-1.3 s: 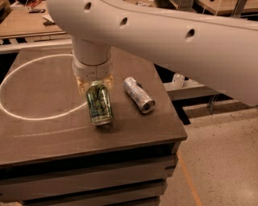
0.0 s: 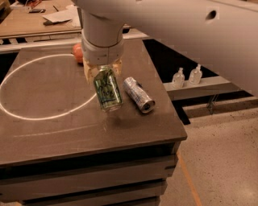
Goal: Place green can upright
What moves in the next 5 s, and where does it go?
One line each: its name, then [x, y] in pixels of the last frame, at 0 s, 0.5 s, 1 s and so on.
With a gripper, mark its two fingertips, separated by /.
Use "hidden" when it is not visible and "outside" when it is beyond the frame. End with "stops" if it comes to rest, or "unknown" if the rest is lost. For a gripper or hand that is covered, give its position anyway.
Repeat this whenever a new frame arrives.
green can: [107, 89] [107, 86] [107, 83] [105, 81] [101, 80] [98, 79] [92, 79] [94, 79] [94, 76] [97, 69] [109, 60]
robot gripper: [90, 82]/[118, 75] [90, 79]/[117, 73] [89, 77]/[116, 70] [87, 75]/[114, 68] [84, 75]/[109, 67] [80, 74]/[104, 66] [74, 73]/[95, 64] [75, 73]/[96, 64] [75, 72]/[95, 62] [77, 65]/[95, 54] [92, 58]/[107, 45]

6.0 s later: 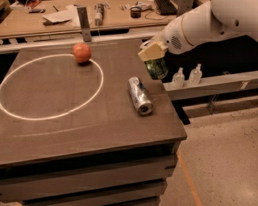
green can: [154, 60] [154, 60] [152, 58] [154, 56] [157, 54] [162, 54] [167, 55] [172, 57] [174, 58] [179, 58] [181, 58]
robot gripper: [141, 57]/[150, 43] [142, 57]/[150, 43] [140, 54]/[148, 41] [144, 51]/[150, 39] [148, 48]/[152, 37] [154, 48]/[158, 37] [160, 48]/[163, 37] [166, 51]/[169, 40] [168, 51]/[171, 40] [173, 52]/[176, 41] [173, 53]/[177, 41]

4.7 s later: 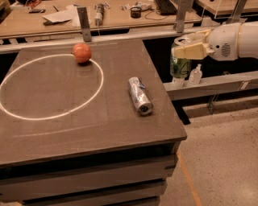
green can: [181, 58] [180, 58] [180, 59] [180, 59] [183, 60] [189, 62] [190, 64] [176, 66] [168, 72] [163, 79] [158, 85]
robot gripper: [174, 53]/[178, 41] [173, 54]/[176, 41] [172, 55]/[175, 42] [172, 55]/[175, 43] [175, 56]/[178, 44] [181, 57]/[184, 44] [184, 58]/[187, 45] [170, 62]/[173, 47] [162, 68]/[166, 51] [158, 75]/[161, 58] [153, 82]/[156, 64]

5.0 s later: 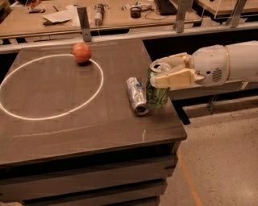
green can: [158, 85] [158, 87] [158, 89] [160, 90] [162, 93] [162, 100] [164, 103] stops
silver and blue Red Bull can: [137, 96] [134, 97] [131, 97] stops
robot gripper: [153, 82]/[156, 64] [152, 83]/[156, 65] [154, 86]/[156, 67] [156, 89]/[158, 69] [158, 93]/[159, 72] [162, 104]/[160, 77] [170, 119]/[163, 72] [171, 112]/[167, 66] [175, 89]/[179, 43] [174, 67]/[187, 23] [164, 52]/[187, 8]

